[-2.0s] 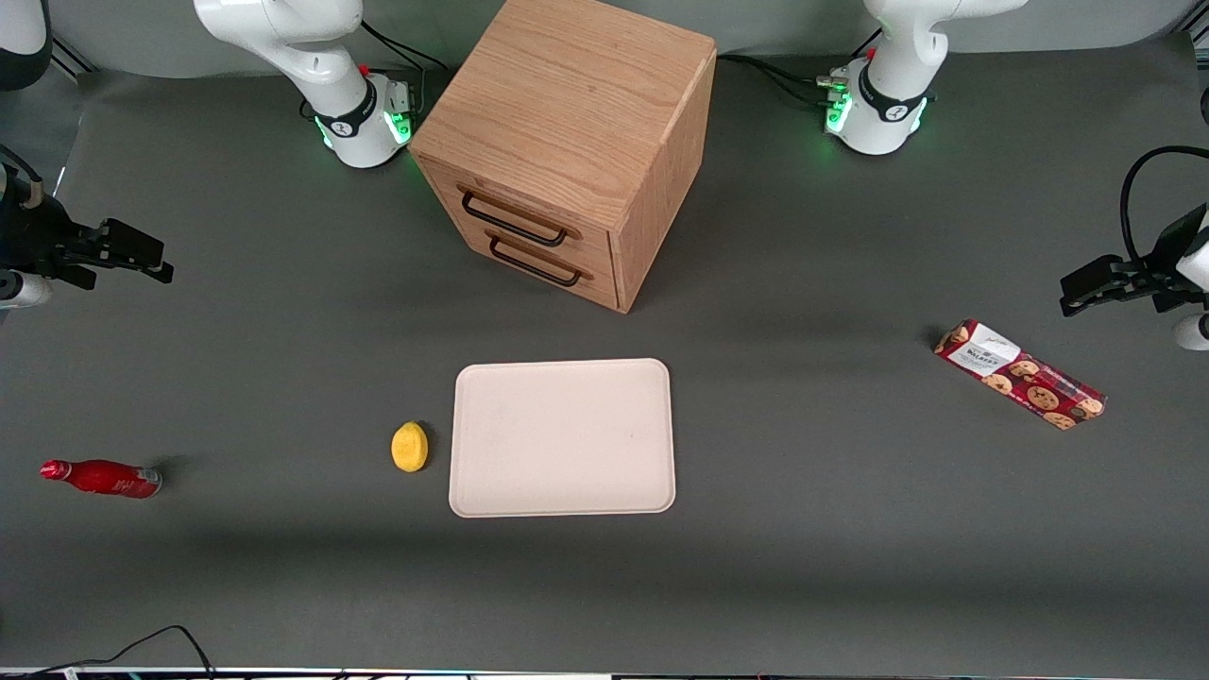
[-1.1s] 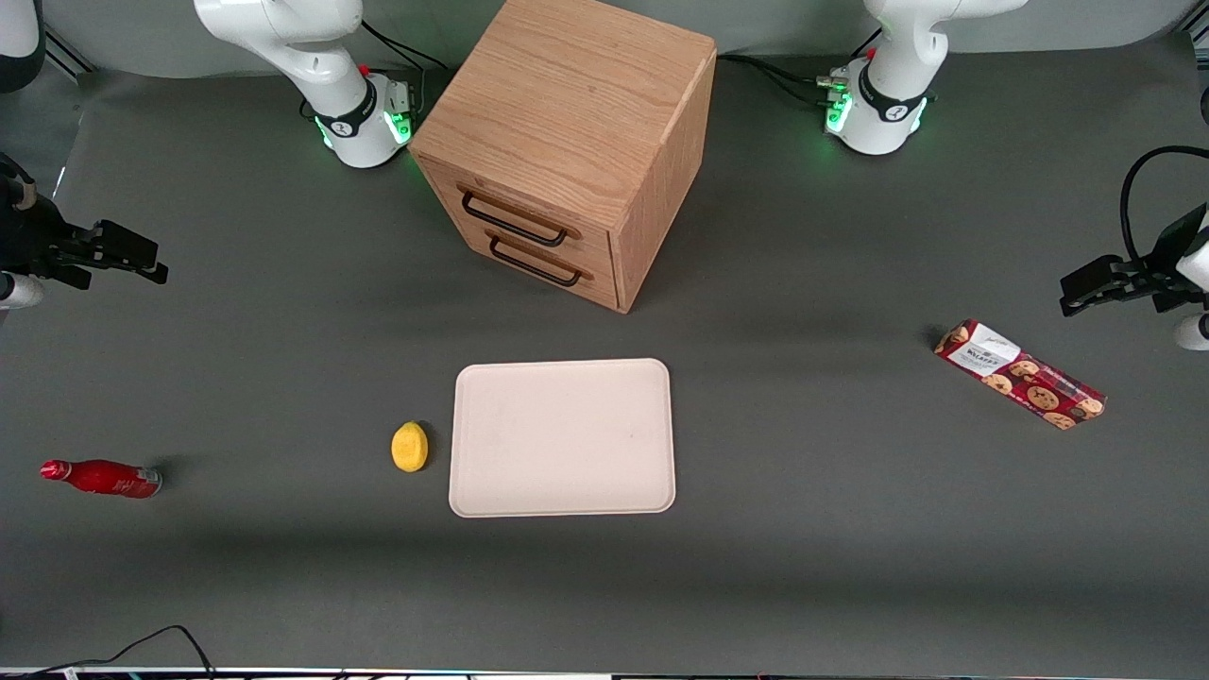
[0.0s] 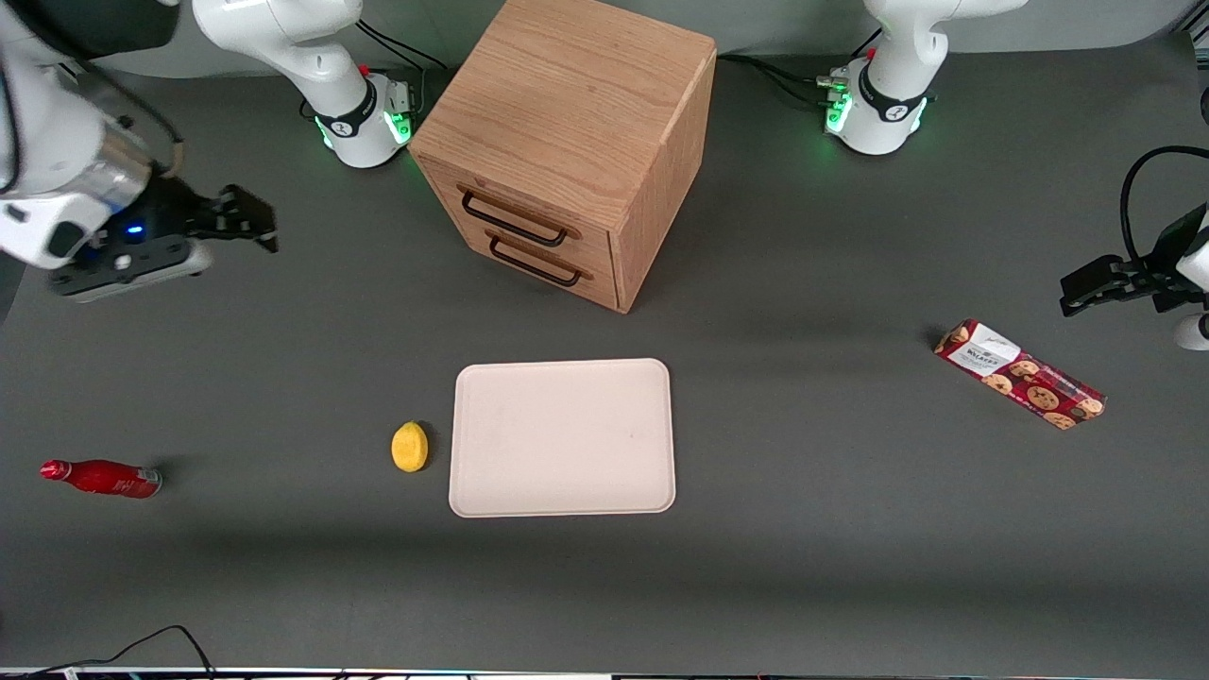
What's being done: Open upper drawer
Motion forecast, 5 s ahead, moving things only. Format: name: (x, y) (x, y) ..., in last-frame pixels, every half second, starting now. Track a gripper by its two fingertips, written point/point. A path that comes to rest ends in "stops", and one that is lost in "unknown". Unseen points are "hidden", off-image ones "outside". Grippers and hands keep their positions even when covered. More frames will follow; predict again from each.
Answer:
gripper: (201, 268)/(273, 247) (352, 235)/(414, 196) (395, 243)/(451, 201) (438, 264)/(482, 213) (464, 268)/(500, 217) (487, 271)/(520, 223) stops

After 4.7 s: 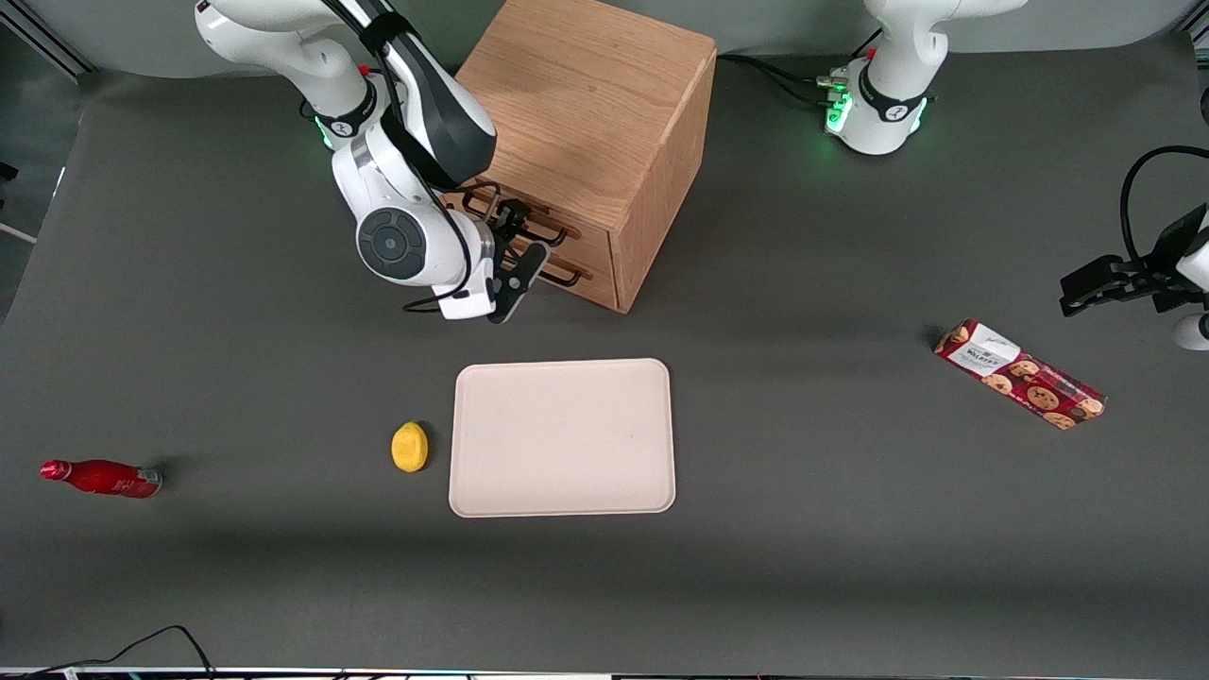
upper wooden drawer with black handle: (557, 151) (553, 158) (547, 169) (535, 191) (524, 210) (514, 228) (504, 243) (498, 255) (494, 263) stops
gripper: (493, 271)/(522, 225) (491, 273)/(520, 227) (479, 295)/(507, 249) (470, 324)/(497, 276) (457, 347)/(484, 299) (445, 368)/(471, 319) (432, 383)/(457, 334) (422, 395)/(447, 345) (407, 403)/(431, 353) (411, 407)/(434, 356) (423, 413)/(446, 361)

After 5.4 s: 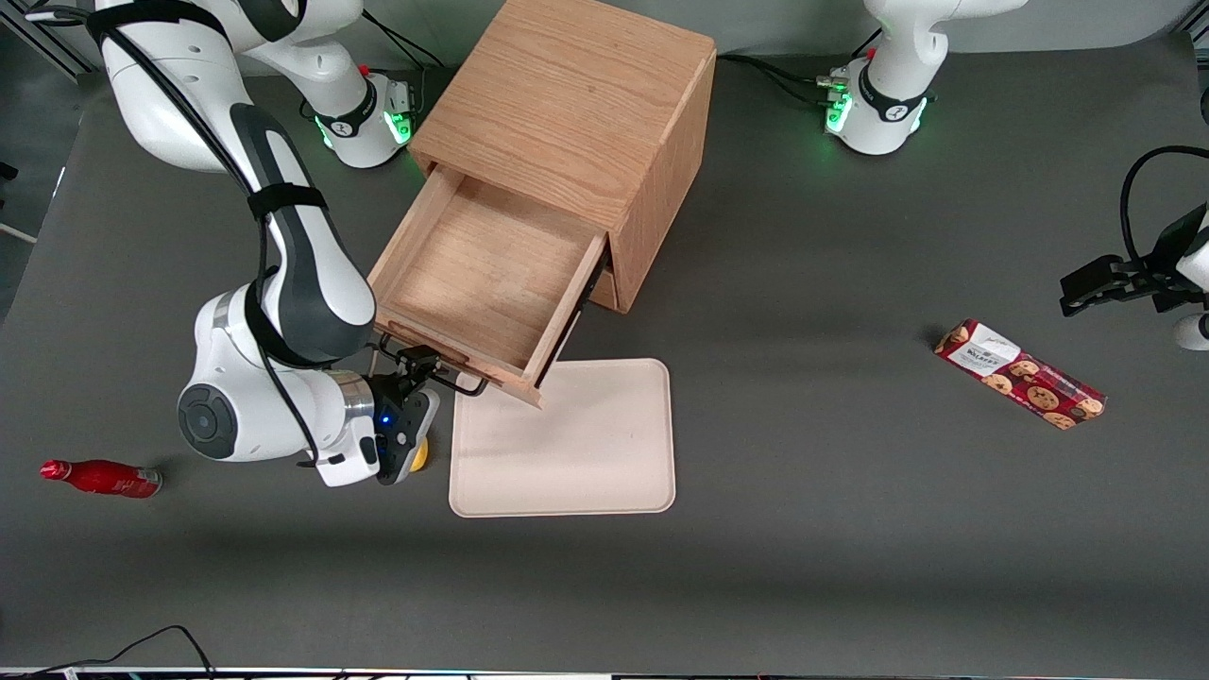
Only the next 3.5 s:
gripper: (422, 423)/(445, 371) (419, 428)/(443, 376) (407, 435)/(431, 383) (408, 434)/(433, 379) (358, 382)/(392, 323) (280, 323)/(340, 290) (213, 288)/(279, 273) (146, 265)/(215, 259)

